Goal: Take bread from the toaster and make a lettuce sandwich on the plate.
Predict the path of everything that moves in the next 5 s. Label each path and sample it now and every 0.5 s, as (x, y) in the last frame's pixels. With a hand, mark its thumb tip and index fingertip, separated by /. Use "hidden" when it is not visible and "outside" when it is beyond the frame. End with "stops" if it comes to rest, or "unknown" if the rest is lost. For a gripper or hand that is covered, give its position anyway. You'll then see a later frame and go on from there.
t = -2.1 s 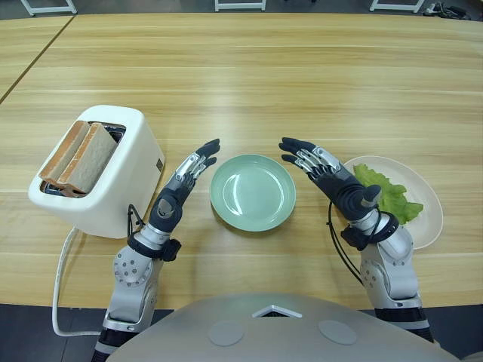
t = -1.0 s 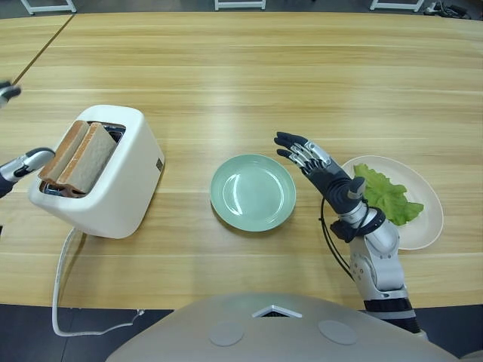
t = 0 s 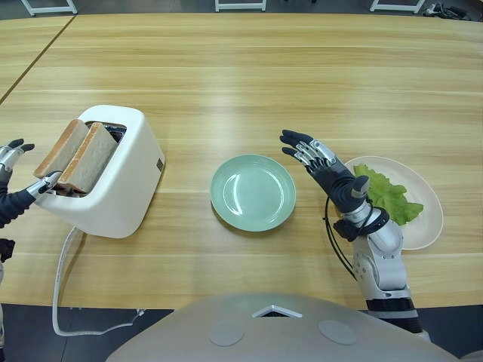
white bread slice: (68, 154) (66, 153) (62, 142) (71, 107) (152, 95) (255, 167) (253, 186) (252, 193) stops
green lettuce leaf: (386, 195) (386, 195) (386, 195) (386, 195) (386, 195) (386, 195) (386, 195) (387, 195) (389, 195) (389, 195) (369, 158)
left robot hand: (61, 173)/(23, 140) (59, 174)/(43, 151) (51, 157)/(34, 140) (52, 117)/(37, 98) (148, 96)/(137, 72) (260, 173)/(265, 151) (271, 222)/(272, 173) (254, 229)/(250, 169) (227, 210)/(217, 151) (224, 210)/(215, 151) (225, 209)/(215, 147)
right robot hand: (366, 177)/(282, 131) (368, 178)/(283, 130) (368, 179)/(283, 130) (366, 176)/(283, 128) (378, 157)/(299, 110) (423, 132)/(355, 81) (398, 171)/(370, 122) (382, 194)/(374, 157) (374, 202)/(371, 182) (378, 197)/(372, 185) (368, 166)/(361, 152)

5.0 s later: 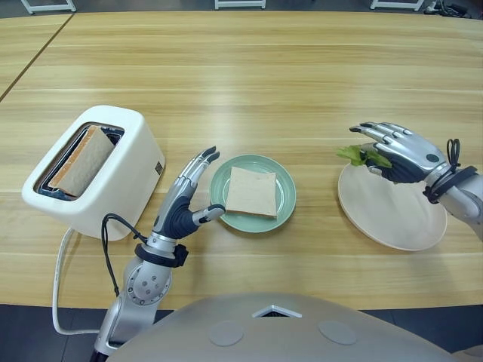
white bread slice: (83, 162) (83, 162) (83, 162) (83, 162) (83, 162) (83, 159) (90, 142) (123, 92) (235, 133) (268, 176) (265, 181)
green lettuce leaf: (369, 158) (265, 167) (257, 188) (258, 190) (259, 189) (259, 189) (259, 189) (259, 189) (259, 190) (261, 192) (263, 193)
left robot hand: (225, 209)/(215, 147) (224, 206)/(216, 140) (225, 210)/(218, 144) (192, 204)/(175, 95) (132, 190)/(109, 123) (88, 176)/(65, 151) (81, 155)/(66, 136) (107, 105)/(92, 80) (217, 142)/(217, 122) (252, 192)/(262, 168) (240, 225)/(254, 183)
right robot hand: (368, 166)/(361, 152) (272, 174)/(260, 162) (255, 208)/(235, 185) (290, 187)/(275, 138) (303, 185)/(292, 130) (306, 189)/(296, 134) (305, 189)/(296, 133) (304, 182)/(296, 126) (306, 171)/(300, 116) (306, 168)/(301, 116) (307, 185)/(294, 132)

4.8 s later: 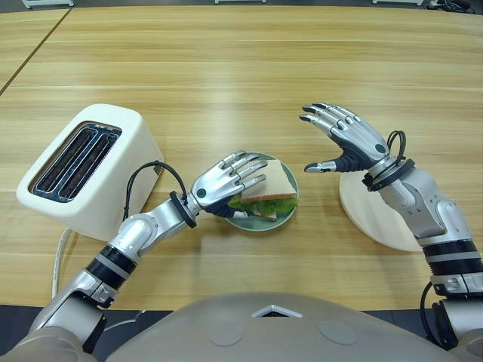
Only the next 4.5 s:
white bread slice: (252, 193) (252, 193) (250, 191) (248, 189) (248, 189) (248, 189) (247, 163) (247, 137) stops
white bread slice: (265, 181) (264, 181) (261, 179) (257, 176) (260, 176) (259, 176) (258, 150) (257, 124) stops
green lettuce leaf: (263, 193) (263, 193) (259, 191) (255, 188) (257, 189) (257, 189) (255, 163) (254, 137) stops
green plate: (255, 192) (255, 192) (252, 190) (250, 189) (250, 189) (250, 189) (250, 162) (250, 135) stops
left robot hand: (253, 214)/(266, 177) (220, 242)/(235, 191) (204, 260)/(219, 209) (198, 268)/(212, 222) (203, 262)/(207, 235) (198, 259)/(198, 255) (214, 217)/(214, 214) (230, 176)/(229, 173) (195, 196)/(215, 159) (174, 209)/(207, 151)
right robot hand: (304, 170)/(299, 117) (312, 208)/(286, 156) (308, 239)/(274, 190) (304, 250)/(268, 200) (311, 253)/(289, 218) (316, 262)/(312, 260) (290, 224)/(288, 222) (264, 185)/(263, 183) (317, 182)/(275, 155) (349, 181)/(282, 137)

